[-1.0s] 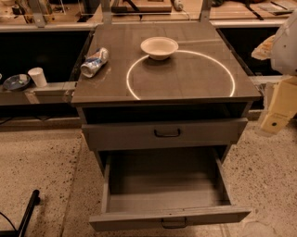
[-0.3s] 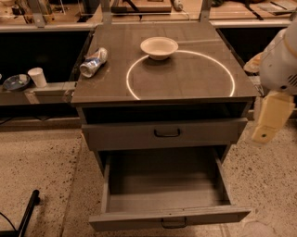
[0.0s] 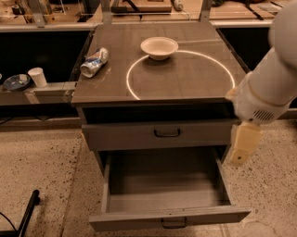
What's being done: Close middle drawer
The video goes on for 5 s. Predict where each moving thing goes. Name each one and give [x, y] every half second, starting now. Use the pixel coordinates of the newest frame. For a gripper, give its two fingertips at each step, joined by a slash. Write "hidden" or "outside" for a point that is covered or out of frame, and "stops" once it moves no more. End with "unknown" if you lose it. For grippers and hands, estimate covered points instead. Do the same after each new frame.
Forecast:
robot gripper: [226, 97]/[234, 164] [209, 125]/[215, 187] [208, 129]/[215, 191] [211, 146]/[219, 199] [210, 176]/[214, 200] [210, 184]/[213, 193] [209, 196]/[211, 201] [207, 211]/[209, 217] [205, 225]/[207, 232] [202, 227]/[204, 233] [200, 229]/[201, 235]

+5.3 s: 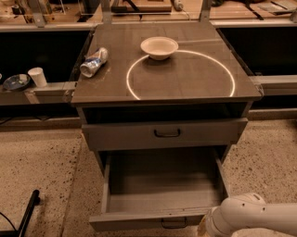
gray drawer with black handle: [166, 187] [165, 182] [165, 176] [165, 176] [165, 176] [165, 176] [164, 171] [164, 164] [163, 161] stops
robot gripper: [199, 230]/[200, 235] [200, 217]/[202, 235] [201, 205]/[204, 235] [199, 207]/[203, 235] [194, 212]/[196, 233] [189, 212]/[188, 228] [188, 199]/[190, 232] [188, 187]/[189, 235] [184, 191]/[183, 225] [181, 200]/[181, 212] [182, 199]/[182, 201]

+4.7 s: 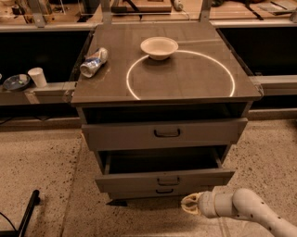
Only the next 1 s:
robot gripper: [181, 203]/[181, 206] [182, 195]/[183, 204] [181, 183]/[184, 212]

